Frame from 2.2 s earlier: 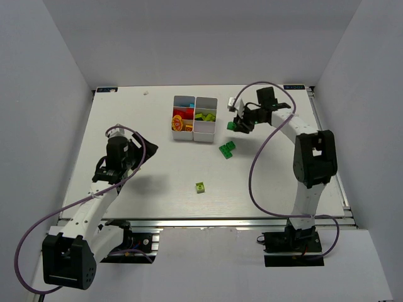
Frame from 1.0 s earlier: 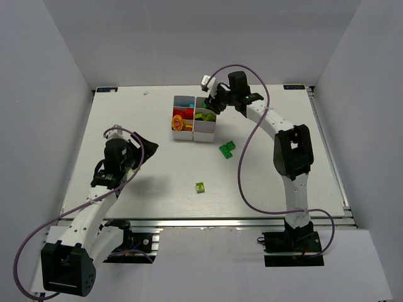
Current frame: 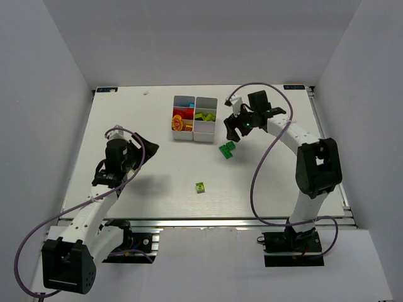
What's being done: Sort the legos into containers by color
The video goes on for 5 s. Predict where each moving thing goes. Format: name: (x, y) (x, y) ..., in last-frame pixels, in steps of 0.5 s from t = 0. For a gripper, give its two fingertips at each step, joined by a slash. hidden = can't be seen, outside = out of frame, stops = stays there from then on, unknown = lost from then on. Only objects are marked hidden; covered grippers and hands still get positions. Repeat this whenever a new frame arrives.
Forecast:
small dark green brick: (230, 145) (230, 145) (230, 145) (230, 144) (226, 128) (210, 98) hidden hidden (207, 108) stops
robot's right gripper: (227, 138)/(237, 128) (228, 145)/(236, 139) (226, 146)/(234, 140) (229, 145)/(234, 141) (225, 135)/(229, 131) (206, 93)/(210, 88) (202, 101)/(208, 94) (204, 110)/(214, 95) (226, 137)/(229, 132) (223, 153)/(233, 143) (222, 156)/(230, 148)

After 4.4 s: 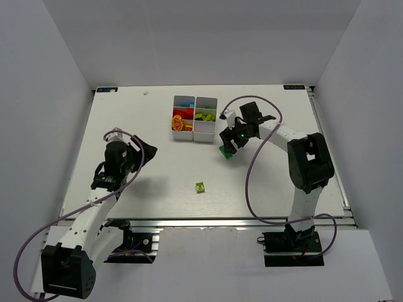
long dark green brick: (225, 152) (225, 152) (225, 152) (220, 140) (204, 101) (204, 98) hidden (208, 108) stops
robot's left gripper: (143, 158)/(155, 148) (143, 158)/(155, 149) (142, 158)/(155, 149) (142, 158)/(155, 148) (141, 158)/(154, 149) (141, 159)/(154, 150) (136, 159)/(149, 150) (129, 173)/(140, 165) (129, 170)/(141, 163) (135, 162)/(141, 158) (178, 128)/(184, 128)
robot's right gripper: (225, 152)/(234, 142) (221, 157)/(230, 148) (225, 154)/(229, 150) (221, 139)/(223, 132) (205, 105)/(208, 99) (204, 103)/(209, 95) (203, 110)/(211, 94) (207, 125)/(209, 115) (207, 130)/(209, 119) (211, 123)/(212, 120) (220, 117)/(220, 116)

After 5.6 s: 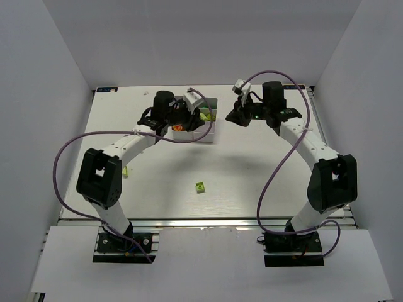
pale lime brick: (203, 117) (206, 122) (206, 129) stops
square lime brick: (200, 187) (200, 187) (200, 187) (200, 187) (200, 187) (200, 187) (199, 176) (203, 142) (206, 129) (209, 130) (210, 130)
robot's left gripper: (200, 116)/(204, 122) (203, 119)/(207, 126) (203, 116)/(210, 126) (183, 106)/(191, 110) (131, 146)/(148, 138) (125, 158)/(141, 147) (122, 163)/(136, 149) (120, 170)/(136, 159) (119, 170)/(135, 160) (118, 174)/(133, 164) (116, 175)/(129, 168)
robot's right gripper: (226, 118)/(227, 117) (228, 118)/(229, 117) (227, 122)/(229, 117) (219, 156)/(218, 142) (207, 192)/(199, 175) (201, 190)/(198, 178) (200, 177)/(199, 169) (204, 127)/(207, 120) (203, 129)/(206, 119) (204, 132)/(210, 115) (206, 125)/(207, 117)

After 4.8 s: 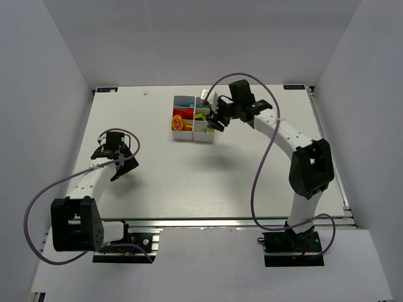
pale lime brick: (125, 172) (126, 171) (138, 154) (181, 136) (195, 130) (202, 128) stops
robot's left gripper: (117, 176)/(132, 167) (119, 172)/(127, 168) (132, 155)/(136, 153) (183, 133)/(186, 130) (196, 120)/(198, 116) (199, 127)/(202, 122) (198, 131)/(203, 122) (202, 126)/(209, 117) (175, 121)/(193, 113) (160, 120)/(180, 114) (161, 122)/(181, 117)
robot's right gripper: (207, 126)/(210, 114) (205, 128)/(207, 120) (210, 120)/(210, 120) (217, 113)/(217, 113) (223, 110)/(224, 110) (225, 110)/(225, 110) (226, 111)/(226, 111) (226, 116)/(237, 101) (239, 107)/(256, 98) (252, 111)/(272, 106) (259, 123)/(279, 117)

